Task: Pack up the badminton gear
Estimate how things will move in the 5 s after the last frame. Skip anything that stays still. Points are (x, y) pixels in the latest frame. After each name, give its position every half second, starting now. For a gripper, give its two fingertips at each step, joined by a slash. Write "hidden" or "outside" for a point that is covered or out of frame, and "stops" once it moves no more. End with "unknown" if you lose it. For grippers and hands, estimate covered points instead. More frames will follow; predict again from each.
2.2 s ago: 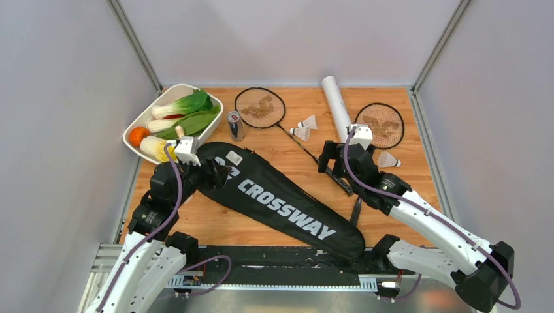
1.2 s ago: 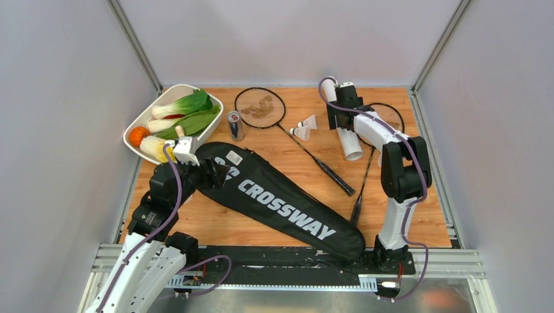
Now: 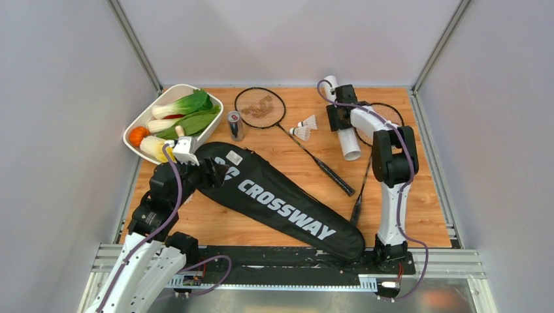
white shuttlecock tube: (341, 118) (350, 109) (310, 161) (296, 166) (283, 169) (276, 175) (259, 183) (252, 185) stops
clear tube lid: (329, 78) (344, 52) (298, 92) (285, 96) (273, 99) (273, 108) (277, 127) (278, 137) (277, 143) (277, 148) (278, 148)
robot's left gripper: (210, 164)/(228, 166) (217, 164)/(234, 166) (243, 150)/(253, 154) (273, 158)/(280, 165) (281, 157)/(288, 163) (277, 164)/(285, 172) (260, 172)/(270, 186) (250, 173)/(259, 191) (251, 174)/(259, 193) stops
robot's right gripper: (337, 128)/(352, 125) (340, 122)/(357, 122) (301, 179)/(311, 174) (283, 193)/(291, 185) (273, 192)/(282, 185) (278, 196)/(292, 184) (310, 161)/(327, 149) (285, 143)/(299, 132) (275, 149)/(285, 141) (272, 154)/(280, 146) (271, 157)/(277, 150)

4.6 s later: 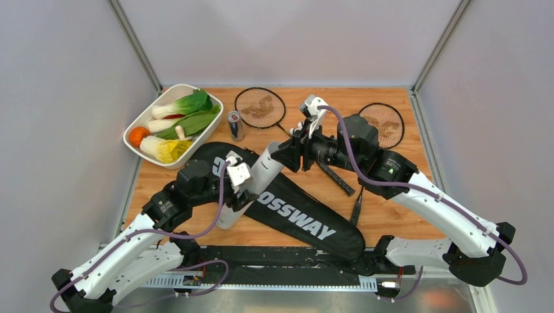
clear tube lid: (277, 149) (278, 148) (282, 144) (289, 139) (298, 130) (303, 123) hidden (349, 147) stops
white shuttlecock: (308, 123) (308, 123) (308, 123) (308, 123) (308, 123) (308, 123) (308, 123) (308, 123) (308, 123) (307, 123) (320, 110)
robot's left gripper: (251, 177)/(259, 196) (252, 176)/(259, 195) (251, 175)/(259, 194) (252, 168)/(261, 187) (253, 165)/(262, 184) (251, 175)/(259, 193) (249, 172)/(258, 190) stops
robot's right gripper: (272, 155)/(279, 147) (270, 158)/(277, 150) (275, 153)/(275, 153) (286, 144)/(286, 144) (294, 140)/(294, 140) (310, 120)/(310, 120) (333, 118)/(333, 118) (342, 141)/(344, 141) (323, 123)/(329, 124) (311, 127)/(312, 127) (319, 111)/(319, 111)

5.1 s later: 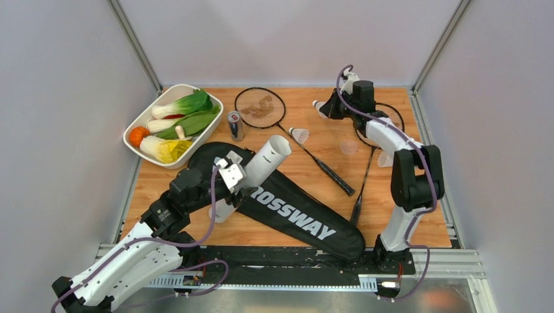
white shuttlecock: (322, 108) (327, 115) (317, 139) (304, 160) hidden hidden hidden hidden hidden hidden hidden
robot's right gripper: (321, 109)/(321, 109) (330, 112)/(330, 112) (326, 147)/(326, 147) (308, 175)/(308, 175) (298, 176)/(298, 176) (292, 180)/(292, 179) (294, 182)/(295, 164) (308, 142)/(324, 134) (305, 133)/(316, 137) (294, 128)/(303, 132) (294, 129)/(301, 133)

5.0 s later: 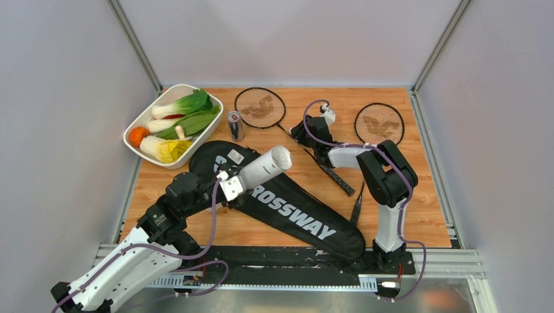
white shuttlecock: (299, 134) (299, 133) (299, 132) (305, 132) (313, 106) (306, 133) (297, 153) (292, 157) hidden hidden hidden
robot's right gripper: (294, 129)/(301, 133) (296, 123)/(305, 127) (297, 126)/(308, 129) (303, 129)/(303, 129) (313, 107)/(313, 107) (309, 140)/(309, 140) (290, 164)/(290, 164) (290, 165)/(290, 164) (282, 169)/(283, 168) (280, 172)/(281, 171) (278, 175)/(280, 168)

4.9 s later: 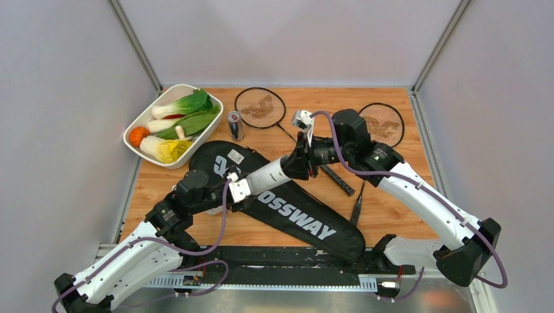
white shuttlecock: hidden hidden hidden hidden hidden hidden hidden (322, 149) (305, 166) (297, 165) (298, 162)
robot's right gripper: (279, 175)/(280, 170) (288, 167)/(292, 157) (344, 129)/(360, 130) (384, 148)/(397, 151) (386, 158)/(394, 160) (393, 154)/(394, 154) (363, 126)/(363, 126) (328, 146)/(328, 146) (302, 168)/(302, 168) (299, 157)/(299, 157) (304, 159)/(304, 159)

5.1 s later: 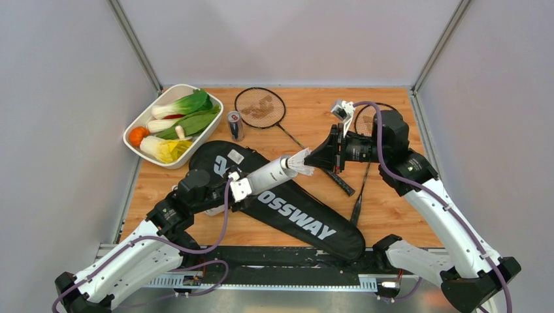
white shuttlecock tube: (250, 185) (250, 185) (249, 185) (246, 187) (248, 187) (249, 186) (248, 185) (249, 186) (250, 185) (249, 169) (255, 153)
robot's left gripper: (250, 176)/(257, 195) (251, 176)/(257, 195) (251, 177)/(257, 196) (248, 180)/(254, 198) (250, 177)/(257, 196) (250, 177)/(257, 196) (251, 176)/(258, 195) (252, 177)/(258, 196) (251, 176)/(258, 195) (242, 163)/(253, 179) (253, 142)/(267, 155)
robot's right gripper: (303, 160)/(303, 160) (299, 162)/(299, 162) (286, 169)/(291, 162) (282, 170)/(287, 164) (288, 166)/(295, 158) (286, 167)/(294, 158) (277, 171)/(283, 163) (277, 171)/(285, 165) (306, 144)/(319, 137) (305, 154)/(321, 148) (292, 182)/(298, 156)

